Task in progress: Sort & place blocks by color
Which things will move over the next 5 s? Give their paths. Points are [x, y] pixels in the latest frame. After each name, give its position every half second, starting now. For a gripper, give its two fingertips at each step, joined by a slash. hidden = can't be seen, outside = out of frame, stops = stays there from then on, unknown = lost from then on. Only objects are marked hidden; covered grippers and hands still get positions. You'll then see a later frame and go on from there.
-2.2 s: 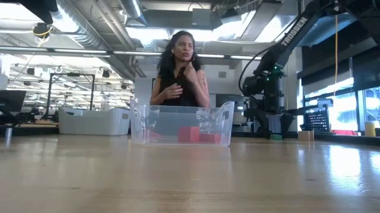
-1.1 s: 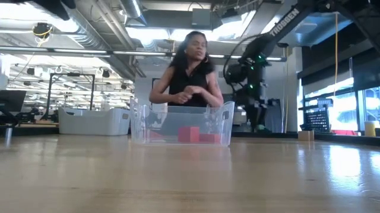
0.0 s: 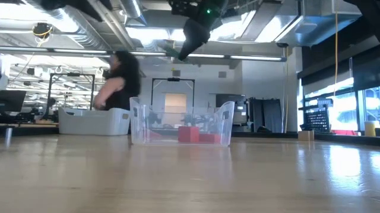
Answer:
green block: [175, 54] [163, 39] [159, 35] [163, 38] [162, 37] [161, 35] [160, 35] [160, 35] [146, 44] [74, 50] hidden
robot's left gripper: [103, 21]/[112, 12] [125, 6]/outside [144, 25]/[151, 14] [152, 34]/[160, 24] [145, 29]/[152, 19] [145, 31]/[153, 21] [153, 38]/[161, 30] [156, 35]/[159, 32] [147, 43]/[149, 41] [78, 44]/[79, 42] outside
robot's right gripper: [180, 60]/[181, 58] [167, 47]/[168, 46] [164, 43]/[165, 42] [168, 47]/[169, 45] [166, 44]/[167, 43] [165, 43]/[166, 42] [165, 43]/[166, 42] [164, 43]/[165, 42] [165, 44]/[166, 43] [186, 33]/[189, 33] [193, 17]/[192, 26]

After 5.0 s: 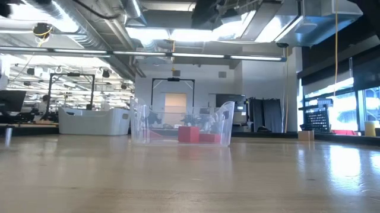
robot's left gripper: outside outside outside outside outside [24, 6]/outside [84, 33]/[81, 24] [126, 61]/[128, 56] [141, 64]/[143, 60] [140, 66]/[142, 62] [139, 66]/[141, 63]
robot's right gripper: [193, 20]/[193, 28] [194, 7]/[191, 18] [194, 7]/[192, 18] outside/[199, 9] outside/[228, 0] outside [247, 27]/[249, 36] [225, 72]/[232, 76] [217, 111]/[225, 114] [208, 119]/[214, 122] [209, 127]/[216, 131]

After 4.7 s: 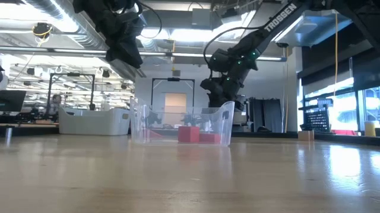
red cylinder block: hidden hidden [226, 138] [226, 138] [226, 138] [226, 138] [227, 138] [226, 134] [218, 115] [202, 84] [197, 93]
robot's right gripper: [208, 119]/[214, 122] [209, 131]/[216, 134] [224, 135]/[230, 136] [220, 128]/[226, 129] [222, 125]/[228, 127] [221, 126]/[231, 127] [222, 139]/[232, 139] [226, 141]/[231, 141] [219, 119]/[224, 119] [200, 83]/[203, 86] [199, 85]/[199, 90]

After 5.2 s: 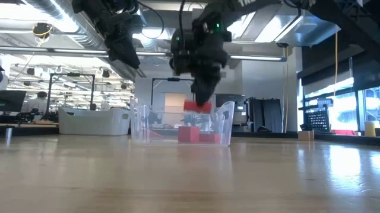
red cylinder block: [198, 106] [199, 122] [203, 135] stops
clear plastic bin: [182, 124] [183, 122] [189, 125] stops
robot's left gripper: [138, 67]/[139, 64] [138, 67]/[139, 64] [138, 67]/[139, 64] [138, 67]/[138, 65] [146, 86]/[146, 85] [149, 104]/[149, 103] [149, 104]/[150, 103] [152, 102]/[153, 101] [151, 111]/[150, 113] [148, 127]/[148, 130] [147, 130]/[146, 132]
robot's right gripper: [200, 107]/[198, 111] [201, 124]/[199, 128] [193, 102]/[192, 109] [192, 69]/[192, 77] [204, 76]/[206, 83] [200, 75]/[202, 81] [189, 71]/[191, 77] [185, 69]/[187, 74] stops

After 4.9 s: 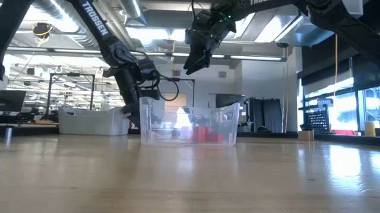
red wedge block: [153, 135] [153, 135] [154, 135] [157, 135] [149, 111] [147, 95] [153, 93] [158, 92] [164, 94] [169, 96] [167, 115]
robot's left gripper: [148, 130]/[147, 132] [149, 134]/[147, 136] [147, 136]/[147, 137] [146, 135]/[146, 137] [141, 120]/[141, 121] [139, 86]/[139, 84] [150, 83]/[147, 81] [153, 100]/[149, 98] [160, 102]/[156, 101] [164, 100]/[159, 100] [165, 99]/[160, 98]
robot's right gripper: [185, 69]/[187, 74] [185, 69]/[187, 74] [184, 69]/[187, 74] [184, 68]/[186, 74] [184, 68]/[186, 74] [182, 62]/[183, 69] [183, 39]/[179, 53] [188, 25]/[183, 38] stops

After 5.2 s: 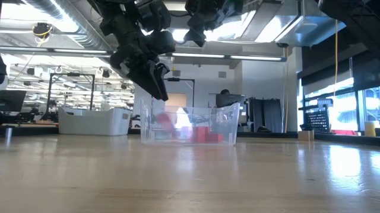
red wedge block: [166, 123] [161, 135] stops
robot's left gripper: [166, 99]/[161, 98] [164, 99]/[159, 99] [146, 84]/[143, 80] [131, 62]/[131, 57] [115, 57]/[112, 50] [94, 27]/[84, 16] [83, 21]/[70, 9] [73, 14]/[57, 0] outside outside outside
robot's right gripper: [188, 25]/[184, 39] [187, 25]/[183, 38] [191, 29]/[187, 42] [198, 33]/[194, 46] [199, 18]/[192, 35] outside outside/[214, 2] outside/[181, 2] outside/[134, 19] outside outside

